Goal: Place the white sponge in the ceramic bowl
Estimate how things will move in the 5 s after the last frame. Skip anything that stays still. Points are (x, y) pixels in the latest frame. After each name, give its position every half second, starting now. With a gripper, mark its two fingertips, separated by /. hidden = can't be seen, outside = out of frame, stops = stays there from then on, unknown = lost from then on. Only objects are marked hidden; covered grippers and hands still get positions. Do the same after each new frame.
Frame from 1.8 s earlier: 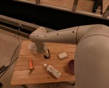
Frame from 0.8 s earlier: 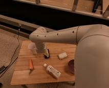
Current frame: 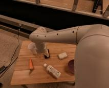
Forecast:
robot's right gripper: (38, 58)/(49, 57) (38, 58)/(49, 57) (38, 58)/(49, 57) (39, 58)/(49, 57) (46, 56)/(56, 55) (52, 55)/(60, 53) (54, 54)/(62, 53) (55, 56)/(64, 54) (55, 57)/(64, 56) (56, 58)/(64, 56) (58, 57)/(61, 56)

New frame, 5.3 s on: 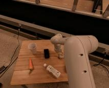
white sponge: (62, 55) (62, 55) (62, 54) (62, 53) (62, 52) (64, 55) (66, 58) (71, 62) (74, 64) (76, 65) (76, 64)
robot's right gripper: (59, 56)/(59, 56) (58, 55)/(58, 55) (58, 55)/(58, 55) (58, 54)/(59, 54) (58, 53)/(59, 53) (59, 54)/(59, 54) (62, 58)/(62, 58) (66, 62)/(67, 62) (70, 64)/(71, 64) (71, 65)/(74, 64) (67, 64)/(77, 63)

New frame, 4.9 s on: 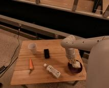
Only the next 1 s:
white sponge: (76, 65) (74, 64) (73, 66)
robot's right gripper: (68, 64)/(77, 63) (65, 64)/(78, 63) (65, 64)/(77, 63)

